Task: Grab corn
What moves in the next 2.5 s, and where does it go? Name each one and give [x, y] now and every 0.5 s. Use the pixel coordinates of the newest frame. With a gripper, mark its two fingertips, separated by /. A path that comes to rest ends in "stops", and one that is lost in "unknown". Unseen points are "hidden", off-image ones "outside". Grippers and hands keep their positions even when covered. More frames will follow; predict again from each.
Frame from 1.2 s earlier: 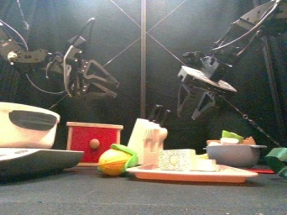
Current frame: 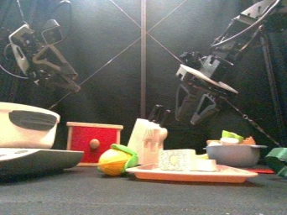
yellow toy corn with green husk: [118, 160] [118, 160] [118, 160] [120, 159] [124, 158] [127, 158]
pink tray: [192, 173] [192, 173] [192, 173] [193, 173] [194, 173] [200, 173]
left gripper: [77, 76]/[79, 89] [94, 102]/[94, 114] [111, 128]/[109, 140] [117, 140]/[105, 157] [127, 156]/[112, 169] [123, 163]/[114, 170]
right gripper: [177, 120]/[192, 124] [179, 122]/[194, 125] [180, 124]/[196, 127] [181, 125]/[197, 128] stops

